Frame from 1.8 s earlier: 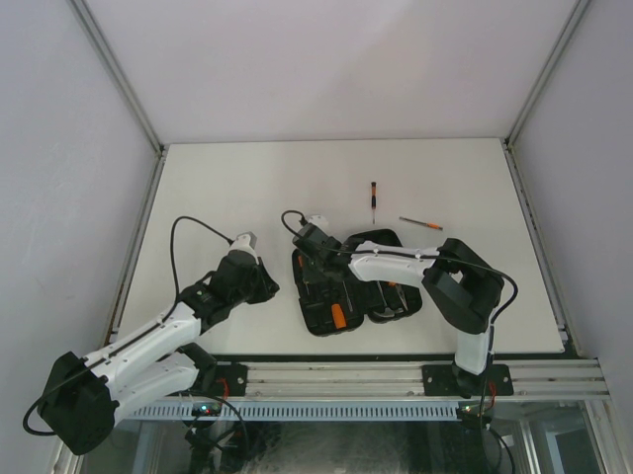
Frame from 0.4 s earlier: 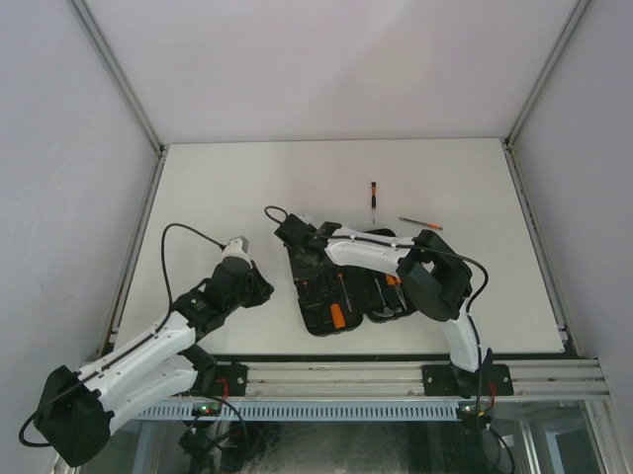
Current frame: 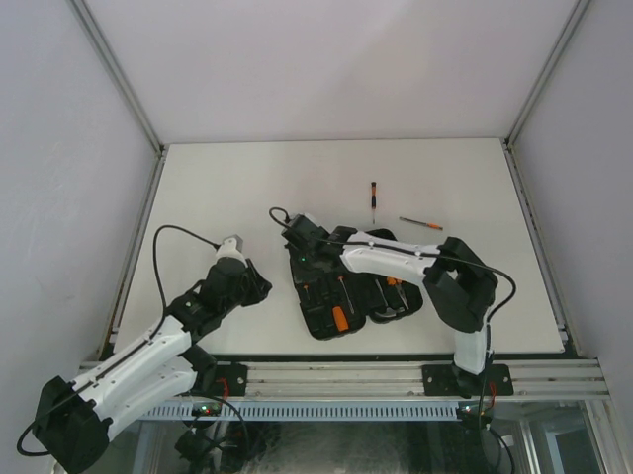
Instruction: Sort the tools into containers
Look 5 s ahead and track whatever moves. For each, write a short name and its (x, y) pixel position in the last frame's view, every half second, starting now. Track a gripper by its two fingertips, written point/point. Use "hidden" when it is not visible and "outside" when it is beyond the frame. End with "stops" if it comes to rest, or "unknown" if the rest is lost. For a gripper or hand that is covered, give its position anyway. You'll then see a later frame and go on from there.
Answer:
robot's left gripper: (266, 285)/(269, 284) (265, 283)/(267, 282) (267, 284)/(268, 283) (267, 284)/(268, 283) (267, 283)/(268, 283) (268, 282)/(269, 282) (262, 284)/(266, 283) (256, 288)/(262, 286) (238, 294)/(266, 285) (223, 291)/(254, 280) (222, 290)/(253, 279)
robot's right gripper: (297, 279)/(299, 279) (306, 269)/(313, 267) (303, 279)/(308, 277) (302, 279)/(306, 278) (304, 281)/(305, 281) (304, 287)/(305, 287) (298, 287)/(303, 285) (305, 249)/(313, 247) (362, 213)/(372, 213) (376, 210)/(386, 212) (370, 197)/(379, 198)

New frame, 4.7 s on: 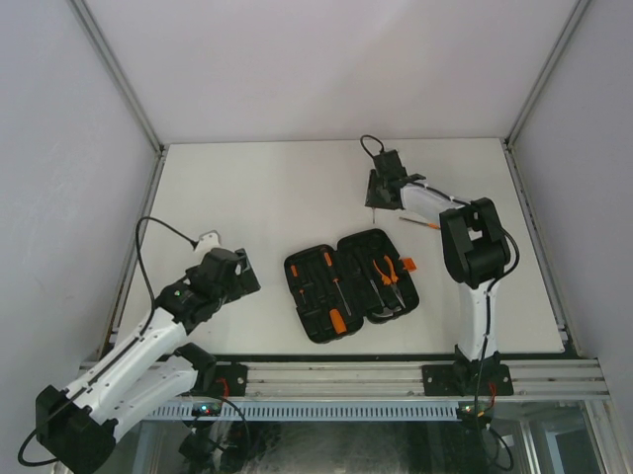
small black and orange screwdriver: (373, 202) (373, 202) (375, 200) (385, 186) (379, 195) (342, 249) (318, 277) (311, 281) stops
robot's left gripper: (222, 290)/(253, 278) (222, 289)/(253, 278) (223, 289)/(254, 278) (225, 288)/(256, 277) (239, 279)/(269, 270) (256, 267)/(284, 260) (255, 278)/(282, 270) stops
robot's right gripper: (371, 203)/(381, 204) (371, 200)/(379, 200) (376, 201)/(377, 201) (389, 184)/(390, 184) (378, 193)/(380, 193) (341, 252)/(343, 252) (314, 278)/(315, 277) (308, 278)/(309, 278) (309, 277)/(311, 276) (308, 272)/(314, 271) (311, 267)/(318, 266)

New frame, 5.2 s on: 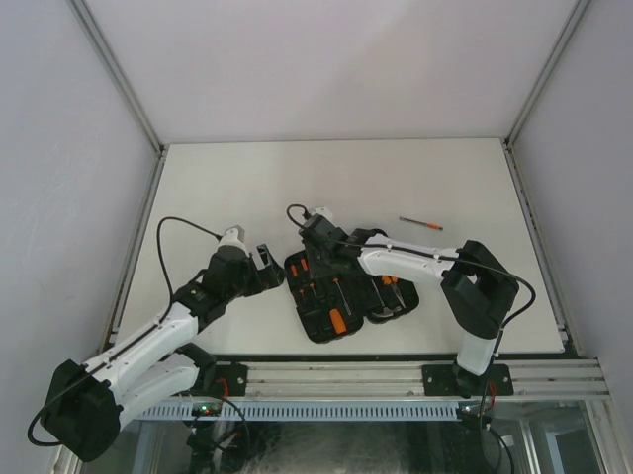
robot's left gripper: (257, 280)/(284, 272) (257, 280)/(284, 271) (257, 281)/(284, 272) (255, 284)/(280, 274) (248, 293)/(272, 280) (248, 295)/(271, 283) (251, 294)/(273, 283) (253, 296)/(273, 286) stops
robot's right gripper: (311, 271)/(316, 270) (311, 280)/(314, 280) (310, 279)/(311, 279) (310, 280)/(310, 279) (310, 281)/(310, 281) (312, 285)/(312, 285) (311, 286)/(311, 285) (310, 286)/(310, 286) (310, 287)/(310, 287) (310, 287)/(310, 287) (307, 282)/(307, 282)

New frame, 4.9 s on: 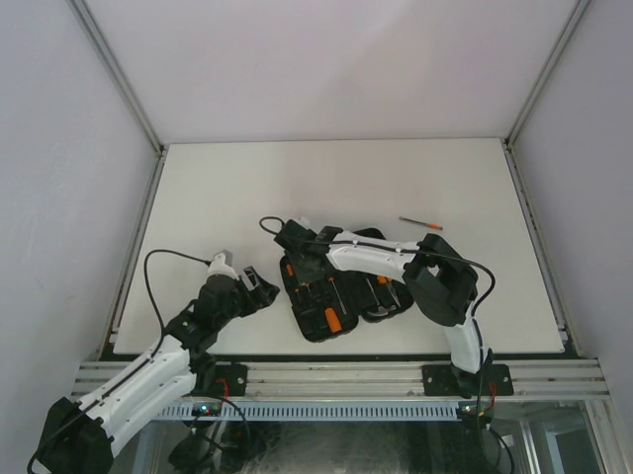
robot's left gripper: (256, 296)/(277, 288) (279, 270)/(290, 265) (294, 257)/(296, 256) (290, 259)/(291, 259) (286, 259)/(288, 258) (289, 259)/(289, 259) (289, 260)/(289, 260) (290, 256)/(290, 256) (281, 228)/(289, 226) (261, 254)/(271, 251) (257, 268)/(267, 264)
robot's right gripper: (307, 282)/(307, 282) (306, 283)/(306, 282) (302, 283)/(302, 283) (300, 283)/(300, 283) (299, 283)/(299, 283) (299, 283)/(299, 283) (300, 284)/(301, 284) (303, 287)/(305, 287) (326, 287)/(332, 285) (346, 291)/(358, 288) (338, 287)/(349, 283)

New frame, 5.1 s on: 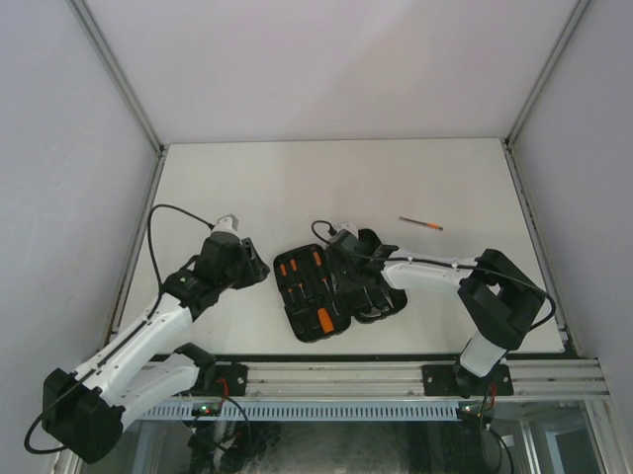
robot's left gripper: (256, 272)/(267, 269) (255, 290)/(267, 286) (261, 289)/(272, 286) (272, 283)/(280, 280) (272, 281)/(280, 278) (261, 282)/(273, 278) stops
robot's right gripper: (336, 286)/(346, 283) (332, 287)/(339, 286) (330, 287)/(338, 285) (370, 254)/(379, 254) (408, 238)/(419, 240) (411, 218)/(424, 217) (414, 215)/(428, 212) (415, 223)/(426, 221) (420, 226)/(423, 226) (415, 237)/(423, 237) (420, 238)/(421, 238)

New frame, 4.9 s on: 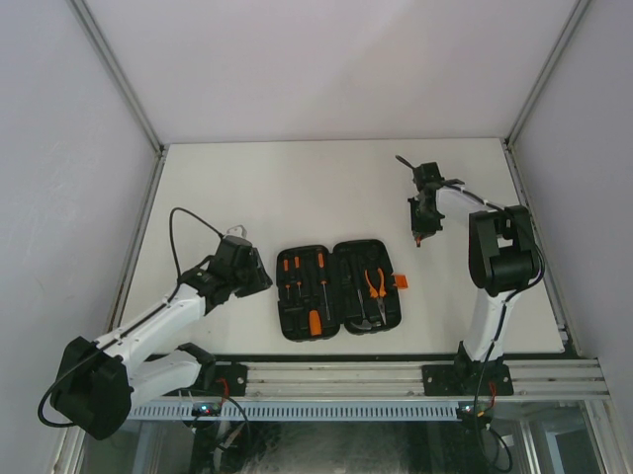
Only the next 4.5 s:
slim silver and orange utility knife: (415, 224) (419, 234) (395, 230) (359, 254) (348, 275) (345, 284) stops
robot's right gripper: (419, 238)/(421, 238) (422, 248)/(423, 248) (397, 242)/(398, 242) (360, 265)/(361, 265) (351, 286)/(352, 286) (348, 294)/(349, 294) (346, 296)/(349, 296) (350, 295)/(355, 294) (348, 288)/(352, 288) (350, 284)/(351, 284)

